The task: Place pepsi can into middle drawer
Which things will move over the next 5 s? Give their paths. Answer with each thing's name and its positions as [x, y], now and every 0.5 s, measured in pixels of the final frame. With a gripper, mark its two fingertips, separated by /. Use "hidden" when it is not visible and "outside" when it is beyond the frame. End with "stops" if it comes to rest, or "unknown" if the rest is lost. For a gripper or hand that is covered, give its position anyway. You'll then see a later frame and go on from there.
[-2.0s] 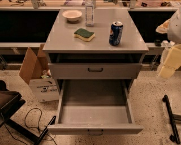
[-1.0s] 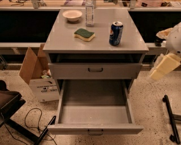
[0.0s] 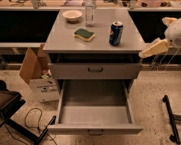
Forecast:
blue pepsi can: [116, 33] [116, 33] [116, 33] [116, 33] [116, 33] [116, 33] [116, 33] [116, 32] [116, 32] [117, 30] [121, 27]
white gripper with yellow fingers: [140, 55]/[163, 20] [136, 53]/[159, 20] [130, 50]/[152, 21] [123, 46]/[144, 23] [115, 41]/[135, 25] [113, 38]/[131, 24] [111, 35]/[126, 23] [112, 32]/[120, 24] [112, 32]/[120, 24] [113, 31]/[120, 23] [117, 29]/[124, 19]

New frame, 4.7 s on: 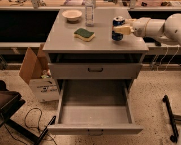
blue pepsi can: [118, 29] [123, 27] [124, 42] [123, 58] [120, 61] [116, 71] [111, 81] [99, 83] [88, 89] [83, 96] [83, 99]
white gripper with yellow fingers: [114, 29]/[121, 21] [118, 29]/[126, 19] [119, 45]/[127, 34] [118, 61]/[126, 50] [116, 63]/[124, 52] [111, 75]/[119, 62] [107, 86]/[114, 72] [96, 87]/[102, 74] [85, 93]/[90, 82] [80, 99]/[85, 89] [80, 102]/[84, 91]

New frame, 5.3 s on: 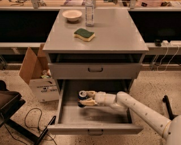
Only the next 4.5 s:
blue pepsi can: [82, 99] [84, 101] [87, 104] [87, 104] [87, 102] [87, 105] stops
white gripper with yellow fingers: [80, 102]/[84, 92] [82, 104]/[86, 94] [85, 107]/[88, 97] [85, 107]/[88, 97] [85, 105]/[89, 95] [85, 109]/[89, 93] [88, 113]/[92, 90] [95, 111]/[97, 88] [106, 109]/[103, 84] [113, 108]/[106, 82]

